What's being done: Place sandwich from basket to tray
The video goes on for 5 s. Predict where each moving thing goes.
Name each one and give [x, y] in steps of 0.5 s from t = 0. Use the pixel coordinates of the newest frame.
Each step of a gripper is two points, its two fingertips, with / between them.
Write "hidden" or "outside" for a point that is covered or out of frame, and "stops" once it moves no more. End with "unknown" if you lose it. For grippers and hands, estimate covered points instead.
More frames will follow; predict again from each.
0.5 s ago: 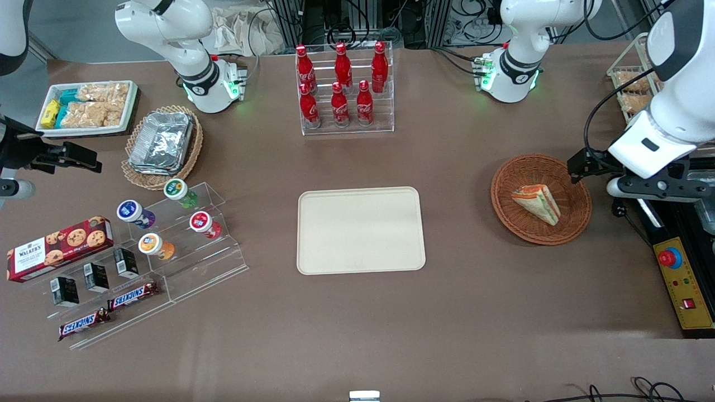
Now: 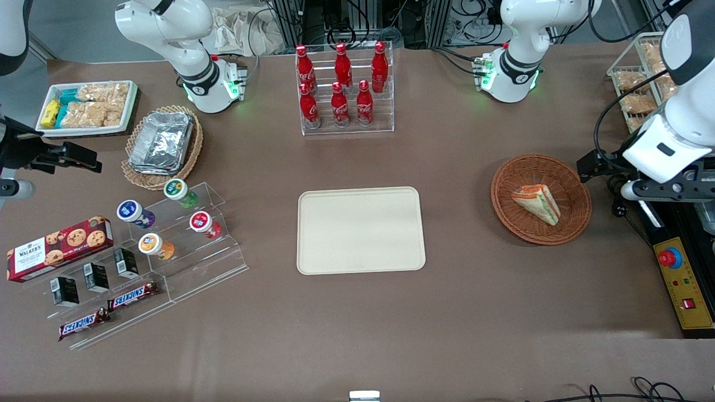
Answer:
wrapped triangular sandwich: [538, 203] [538, 203] [538, 203] [538, 203] [538, 203] [538, 203] [543, 202] [551, 199] [560, 197] [514, 206] [469, 216]
right gripper: [626, 188]/[650, 188] [597, 194]/[619, 193] [569, 201]/[588, 198] [541, 208]/[557, 203] [538, 208]/[554, 201] [536, 208]/[550, 200] [541, 205]/[555, 197] [551, 200]/[566, 193] [561, 194]/[577, 190] [512, 206]/[528, 203] [464, 217]/[480, 216]

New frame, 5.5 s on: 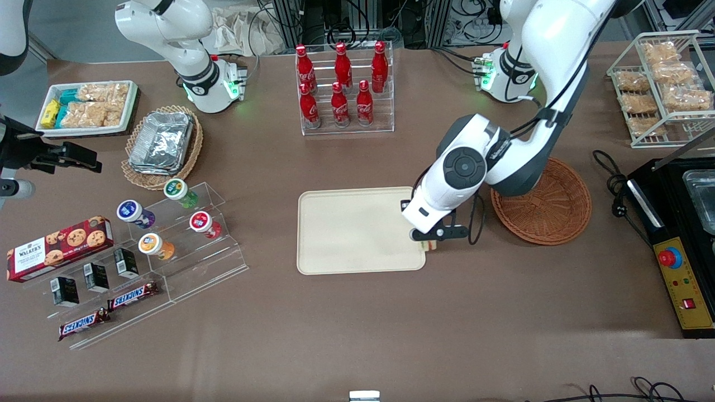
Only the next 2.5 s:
wrapped triangular sandwich: [427, 227] [406, 239] stops
right gripper: [419, 229]/[435, 229] [398, 241]/[413, 240] [397, 241]/[413, 240] [432, 242]/[451, 242] [467, 243]/[489, 245] [497, 243]/[522, 247]

